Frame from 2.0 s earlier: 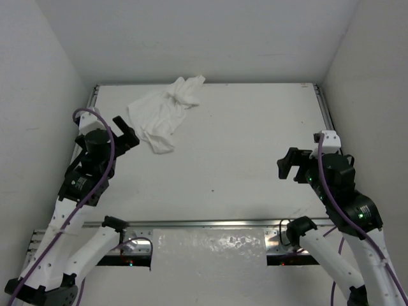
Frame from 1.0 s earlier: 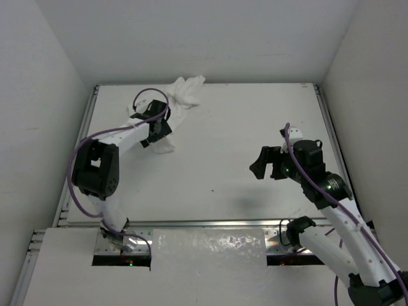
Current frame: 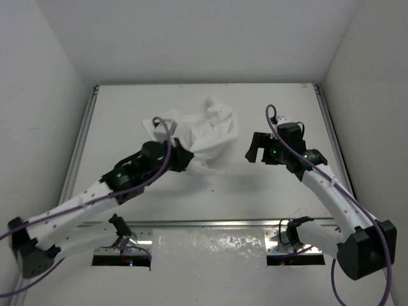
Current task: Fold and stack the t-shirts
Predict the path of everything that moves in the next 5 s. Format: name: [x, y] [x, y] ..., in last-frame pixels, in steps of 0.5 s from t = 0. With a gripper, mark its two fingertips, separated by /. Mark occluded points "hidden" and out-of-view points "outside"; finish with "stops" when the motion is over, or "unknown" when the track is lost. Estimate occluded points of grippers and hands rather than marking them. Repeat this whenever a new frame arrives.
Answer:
white t-shirt with robot print: [198, 135] [207, 163] [212, 178] [215, 175] [215, 174] [214, 174] [214, 174] [214, 173] [215, 170] [215, 142] [213, 135]
left gripper: [193, 155]/[191, 157] [187, 156]/[181, 159] [184, 148]/[168, 154] [185, 137]/[163, 146] [181, 126]/[158, 135] [179, 127]/[166, 132] [179, 129]/[176, 131] [179, 124]/[177, 126] [178, 117]/[176, 119] [167, 67]/[166, 70] [167, 60]/[166, 63]
right gripper: [250, 161]/[264, 162] [246, 168]/[258, 168] [247, 167]/[253, 167] [253, 150]/[256, 151] [260, 150]/[263, 151] [250, 155]/[257, 155] [233, 157]/[244, 156] [235, 155]/[239, 155] [246, 146]/[250, 146] [272, 114]/[275, 116] [269, 109]/[272, 111]

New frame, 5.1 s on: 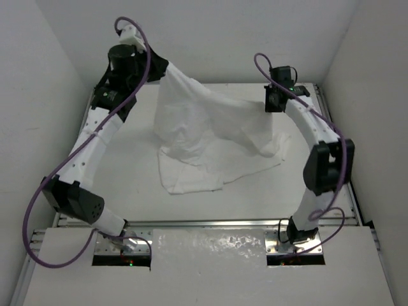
white t-shirt with robot print: [212, 136] [215, 145] [215, 145] [215, 145] [215, 145] [213, 141] [206, 126] [195, 134] [204, 153] [210, 112] [175, 66]
left gripper: [168, 61]/[167, 64] [185, 89]/[184, 91] [184, 89]/[183, 92] [182, 89]/[181, 91] [182, 89]/[181, 91] [175, 80]/[174, 83] [153, 53]/[152, 56] [117, 49]/[116, 53] [104, 39]/[104, 43] [125, 18]/[124, 21] [116, 5]/[115, 8]
right gripper: [266, 110]/[270, 112] [259, 120]/[280, 122] [243, 134]/[256, 133] [240, 128]/[251, 127] [240, 129]/[251, 128] [251, 128]/[255, 129] [278, 125]/[281, 127] [298, 125]/[300, 128] [312, 104]/[314, 107] [297, 69]/[300, 71] [297, 54]/[300, 57]

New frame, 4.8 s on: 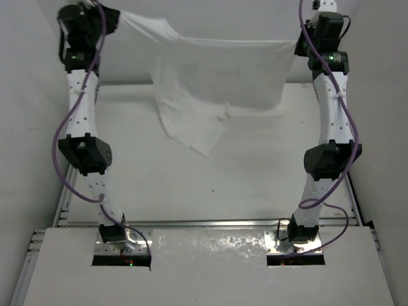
white t-shirt with robot print: [210, 78] [144, 66] [142, 110] [151, 122] [163, 131] [171, 124] [192, 116] [187, 112] [214, 97] [203, 59] [207, 115]
left gripper: [120, 11]/[119, 14] [118, 12]/[117, 15] [145, 67]/[144, 70] [170, 65]/[169, 68] [149, 59]/[148, 63] [131, 45]/[131, 48] [127, 43]/[126, 47] [105, 5]/[105, 8] [140, 15]/[139, 17] [136, 7]/[136, 11] [162, 99]/[160, 102]
right gripper: [295, 52]/[298, 54] [286, 71]/[291, 74] [223, 143]/[238, 144] [190, 160]/[207, 159] [194, 145]/[200, 147] [232, 132]/[235, 135] [263, 108]/[265, 112] [275, 78]/[277, 82] [271, 48]/[272, 51] [270, 54]/[272, 57] [255, 136]/[258, 138]

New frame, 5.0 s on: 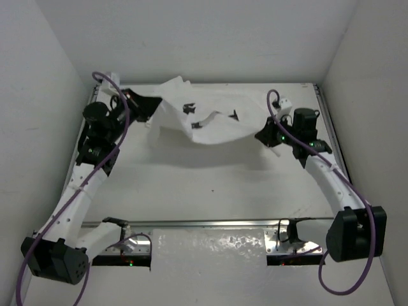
white t-shirt with robot print: [207, 115] [211, 129] [212, 133] [210, 135] [207, 140] stops
left gripper: [162, 98]/[161, 101] [165, 139]/[139, 131] [167, 148]/[149, 133] [161, 162]/[156, 161] [160, 164]/[148, 149] [172, 171]/[162, 149] [182, 187]/[168, 186] [185, 186]/[177, 188] [191, 178]/[189, 180] [191, 186]/[179, 188] [191, 189]/[186, 191]
right gripper: [255, 135]/[258, 138] [253, 149]/[267, 152] [244, 163]/[257, 163] [244, 168]/[256, 169] [244, 172]/[257, 174] [247, 176]/[261, 177] [250, 181]/[264, 181] stops

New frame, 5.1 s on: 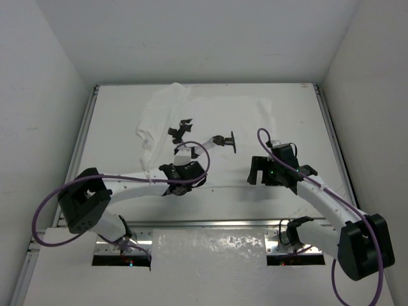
left gripper: [191, 189]/[188, 191] [193, 200]/[190, 202] [193, 219]/[189, 219] [171, 211]/[168, 213] [162, 208]/[159, 210] [161, 206]/[158, 208] [161, 205]/[158, 206] [160, 203]/[158, 205] [164, 195]/[162, 196] [178, 181]/[175, 183] [179, 154]/[177, 156]
right gripper: [251, 184]/[264, 184] [251, 184]/[264, 184] [249, 184]/[263, 184] [259, 182]/[270, 182] [269, 178]/[281, 181] [274, 179]/[288, 184] [277, 179]/[292, 186] [281, 182]/[284, 184] [282, 177]/[284, 179] [280, 160]/[283, 163] [277, 148]/[280, 150]

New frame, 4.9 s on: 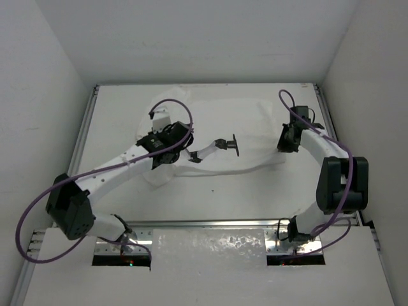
left gripper: [178, 156]/[175, 158] [184, 146]/[181, 147] [184, 136]/[182, 138] [181, 127]/[179, 129] [182, 120]/[155, 103] [171, 144]/[139, 142] [161, 163]/[139, 176] [147, 154]/[141, 157] [139, 157]/[134, 160] [137, 148]/[109, 140] [173, 120]/[148, 126]
right gripper: [278, 149]/[280, 151] [275, 144]/[277, 145] [274, 140]/[276, 142] [273, 134]/[275, 135] [266, 133]/[282, 138] [266, 138]/[287, 145] [264, 146]/[284, 152] [275, 153]/[279, 155] [278, 157]/[281, 159] [271, 147]/[291, 152] [245, 134]/[259, 133]

